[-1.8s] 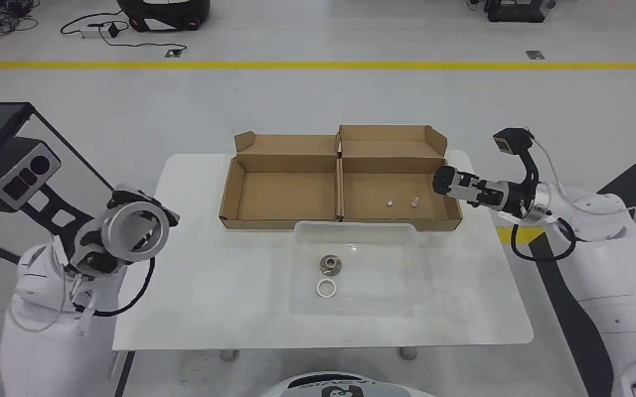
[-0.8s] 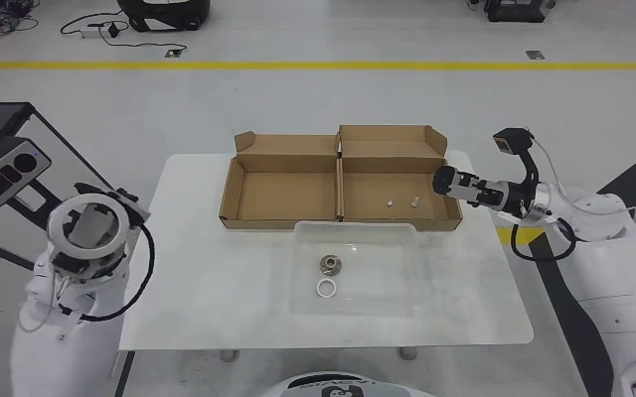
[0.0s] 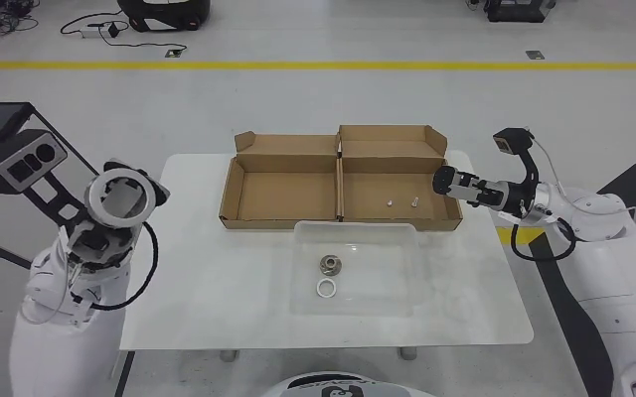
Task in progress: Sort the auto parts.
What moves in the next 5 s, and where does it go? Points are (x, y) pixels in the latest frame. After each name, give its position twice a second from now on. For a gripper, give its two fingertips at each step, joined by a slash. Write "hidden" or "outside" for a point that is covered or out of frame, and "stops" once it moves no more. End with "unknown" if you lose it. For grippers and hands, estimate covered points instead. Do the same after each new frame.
silver metal ring: (120, 198) (241, 132) (309, 140) (334, 135) (330, 154) (320, 173) (309, 180) (307, 185) (309, 190) hidden hidden
robot's left gripper: (142, 176)/(140, 178) (255, 113)/(255, 114) (307, 136)/(307, 137) (340, 124)/(341, 125) (318, 148)/(319, 149) (317, 164)/(317, 165) (305, 174)/(306, 174) (300, 184)/(301, 184) (304, 188)/(305, 190) (301, 154)/(322, 194) (321, 157)/(337, 203)

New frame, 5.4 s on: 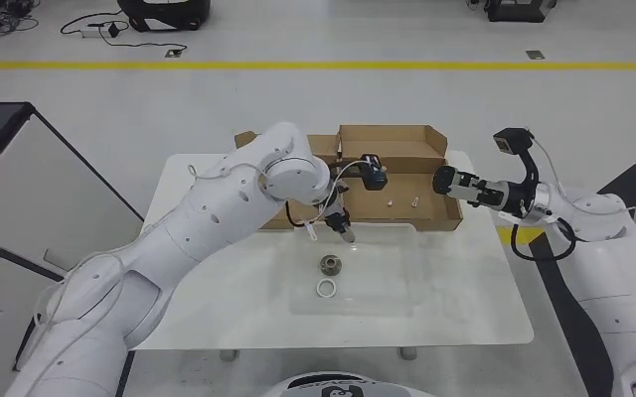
robot's left gripper: (336, 189)/(351, 243) (338, 199)/(350, 255) (345, 222)/(350, 283) (346, 238)/(347, 285) (338, 244)/(338, 285) (333, 248)/(333, 279) (333, 251)/(333, 278) (331, 252)/(332, 277) (330, 251)/(332, 275) (329, 259)/(330, 270) (332, 251)/(333, 260)

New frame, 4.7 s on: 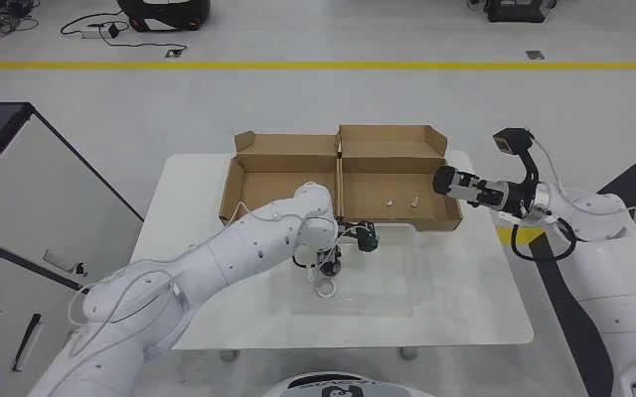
flanged metal hub: (330, 265) (335, 250) (339, 235) (339, 219) (320, 206) (297, 194) (273, 183) (264, 221) (262, 238) stops
robot's left gripper: (329, 259)/(330, 268) (335, 245)/(336, 254) (335, 226)/(336, 237) (342, 211)/(344, 223) (312, 195)/(314, 208) (298, 183)/(298, 199) (273, 168)/(271, 191) (262, 205)/(261, 232) (261, 222)/(259, 248) stops

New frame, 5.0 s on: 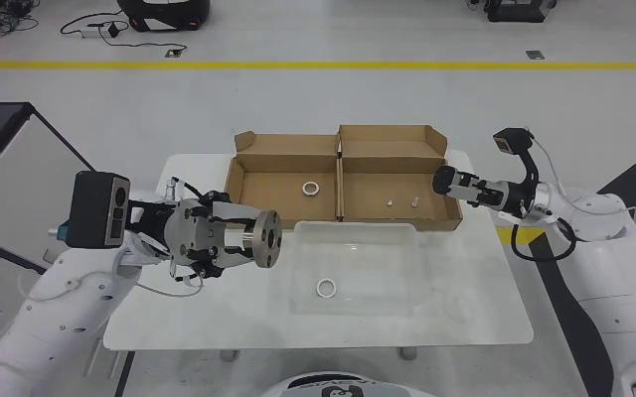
flanged metal hub: (262, 238) (237, 230) (197, 220) (185, 217) (190, 217) (195, 217) (206, 213) (224, 197) (268, 147) (301, 141) (334, 136)
robot's left gripper: (261, 222)/(259, 248) (232, 211)/(229, 240) (184, 201)/(177, 235) (147, 179)/(134, 213) (215, 186)/(211, 215) (191, 197)/(184, 229) (215, 193)/(210, 222) (210, 191)/(204, 220) (276, 140)/(278, 161) (333, 114)/(339, 132) (329, 129)/(335, 140)

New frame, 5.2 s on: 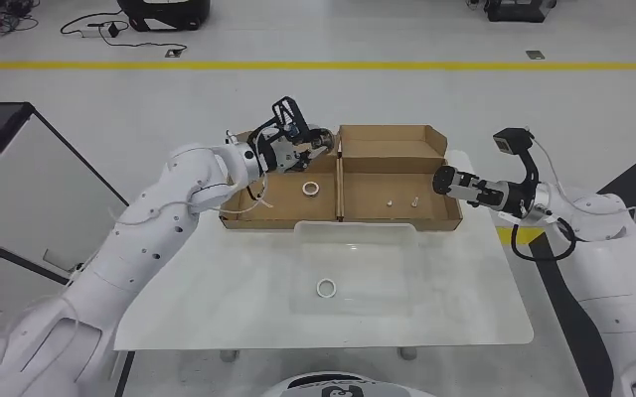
flanged metal hub: (324, 141) (318, 147) (308, 159) (297, 175) (285, 190) (280, 197) (280, 198) (280, 198) hidden hidden hidden
robot's left gripper: (319, 135)/(324, 145) (319, 138)/(324, 148) (303, 153)/(306, 161) (282, 170)/(284, 179) (279, 188)/(282, 196) (276, 181)/(284, 206) (286, 150)/(296, 199) (320, 165)/(316, 224) (343, 214)/(330, 275) (342, 219)/(332, 278) (339, 230)/(336, 290)

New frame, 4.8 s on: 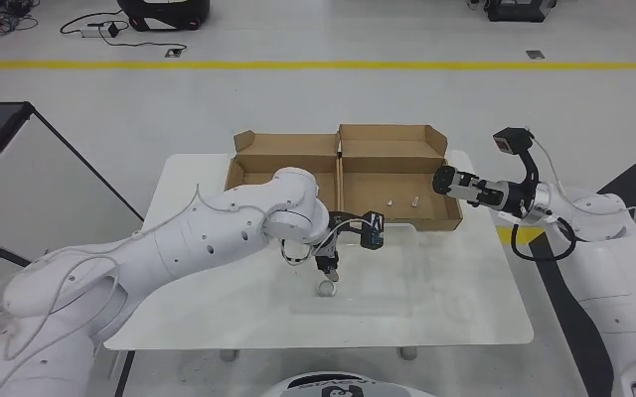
silver metal ring: (326, 288) (326, 288) (326, 288) (326, 288) (326, 288) (326, 288) (327, 288) (329, 283) (331, 268) (328, 250) (322, 234)
robot's left gripper: (339, 224)/(332, 283) (338, 238)/(336, 293) (335, 258)/(335, 286) (330, 265)/(330, 291) (326, 268)/(326, 290) (324, 271)/(324, 288) (325, 275)/(325, 286) (328, 277)/(328, 278) (338, 256)/(338, 257) (344, 229)/(344, 230) (325, 222)/(325, 223)

